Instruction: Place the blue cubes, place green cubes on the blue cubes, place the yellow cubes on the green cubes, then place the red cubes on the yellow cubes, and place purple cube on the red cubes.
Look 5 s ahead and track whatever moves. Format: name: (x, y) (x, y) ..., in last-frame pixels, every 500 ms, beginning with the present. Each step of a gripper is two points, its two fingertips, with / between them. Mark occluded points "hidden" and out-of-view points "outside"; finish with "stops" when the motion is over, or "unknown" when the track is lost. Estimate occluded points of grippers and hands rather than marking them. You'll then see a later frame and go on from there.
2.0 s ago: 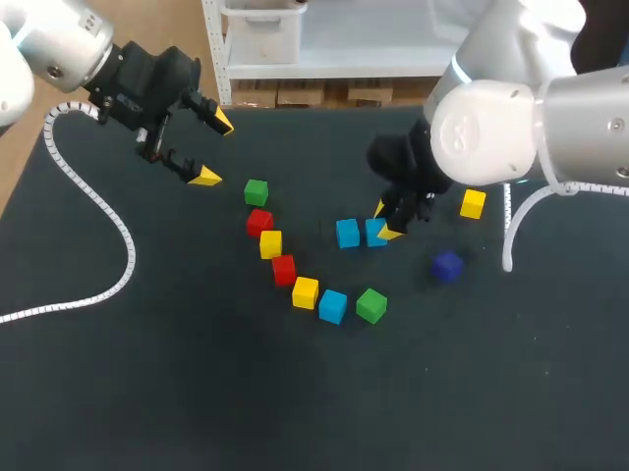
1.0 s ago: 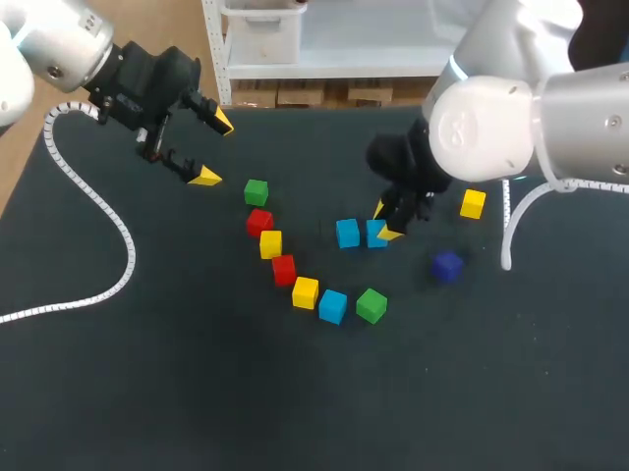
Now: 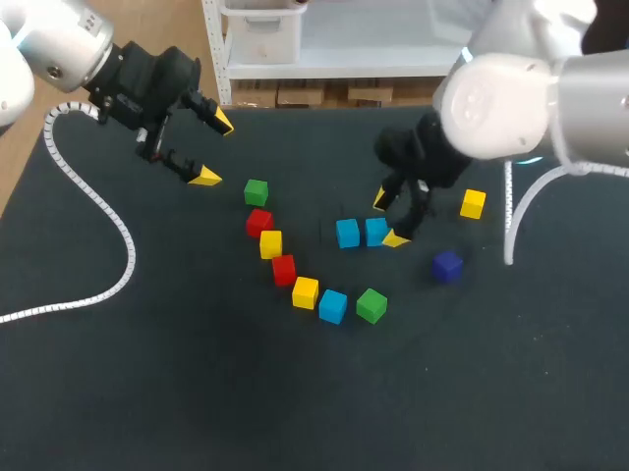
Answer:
robot's left gripper: (229, 131)/(218, 178) (229, 131)/(218, 178) (229, 131)/(218, 178) (229, 131)/(218, 178) (229, 131)/(218, 178) (229, 131)/(218, 178) (229, 131)/(218, 178) (229, 131)/(218, 178) (236, 152)/(214, 200) (258, 197)/(238, 249) (324, 246)/(300, 301)
robot's right gripper: (386, 243)/(379, 211) (458, 243)/(435, 209) (508, 231)/(477, 200) (524, 238)/(489, 207) (524, 236)/(489, 206) (522, 227)/(491, 196) (533, 207)/(515, 169) (547, 217)/(535, 172) stops

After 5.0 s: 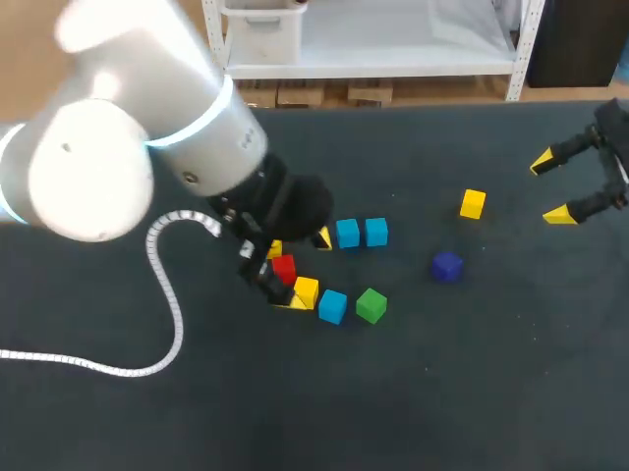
blue cube: (332, 307) (332, 307) (332, 307) (332, 308) (332, 308) (327, 284) (321, 254) (316, 230) stops
robot's left gripper: (324, 246)/(300, 301) (348, 276)/(326, 329) (334, 280)/(318, 332) (337, 287)/(325, 323) (335, 295)/(328, 314) (333, 260)/(328, 277) (319, 223)/(316, 240) (312, 217)/(312, 234) (312, 217)/(311, 233) (318, 221)/(316, 237) (318, 219)/(316, 235)

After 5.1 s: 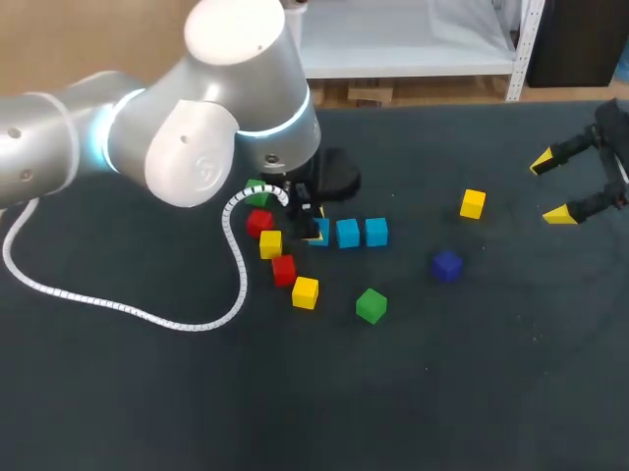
robot's left gripper: (318, 219)/(317, 235) (318, 221)/(317, 236) (319, 221)/(317, 237) (318, 221)/(317, 237) (319, 221)/(318, 236) (318, 221)/(317, 236) (319, 218)/(318, 241) (317, 197)/(316, 242) (285, 188)/(283, 234) (260, 191)/(254, 239) (234, 186)/(224, 236)

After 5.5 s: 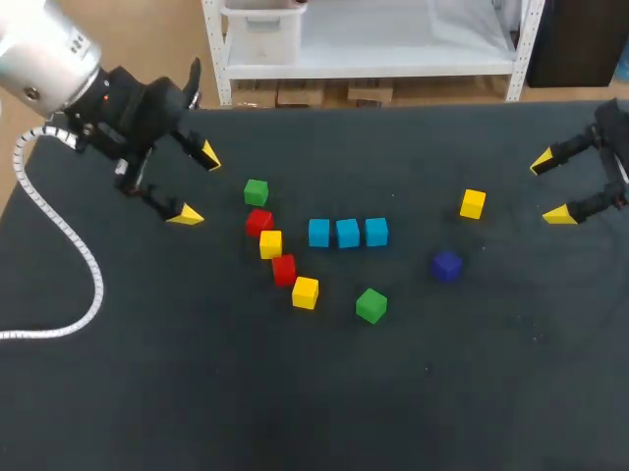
robot's left gripper: (215, 167)/(199, 217) (216, 167)/(200, 217) (216, 167)/(200, 217) (217, 165)/(199, 214) (230, 162)/(217, 206) (242, 151)/(227, 192) (247, 145)/(229, 183) (247, 147)/(229, 183) (259, 163)/(247, 201) (256, 166)/(248, 206) (254, 162)/(244, 202)

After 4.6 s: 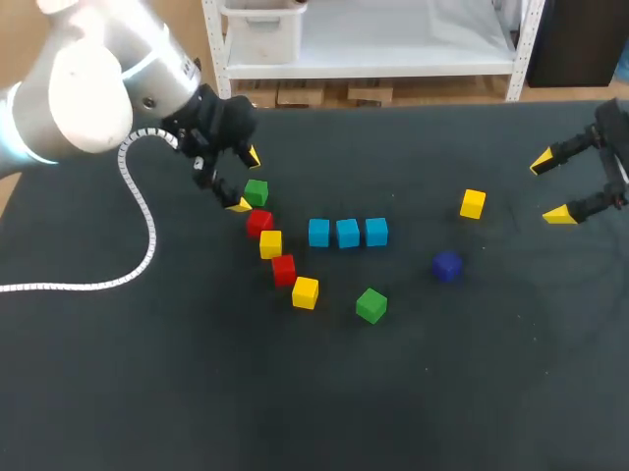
green cube: (257, 192) (257, 192) (257, 191) (258, 190) (283, 198) (308, 206) (331, 216) (336, 217) stops
robot's left gripper: (255, 166)/(247, 206) (255, 161)/(245, 201) (260, 170)/(251, 198) (259, 181)/(255, 194) (274, 170)/(271, 183) (310, 188)/(309, 201) (329, 206)/(329, 221) stops

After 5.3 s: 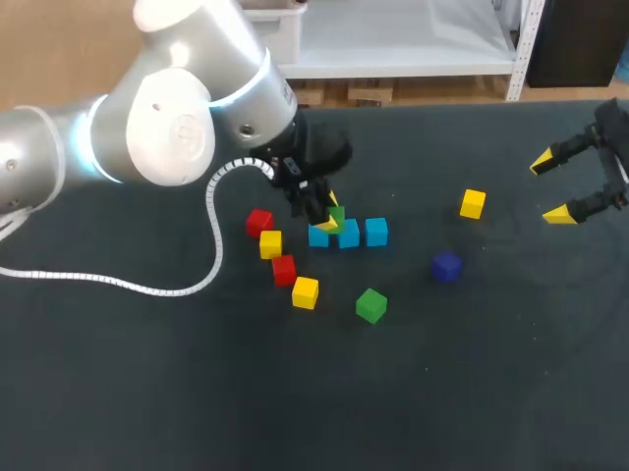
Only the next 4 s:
robot's left gripper: (333, 209)/(332, 224) (332, 209)/(331, 223) (332, 209)/(331, 223) (332, 209)/(331, 224) (332, 207)/(331, 225) (332, 207)/(331, 225) (333, 205)/(332, 225) (336, 203)/(333, 228) (329, 191)/(323, 233)

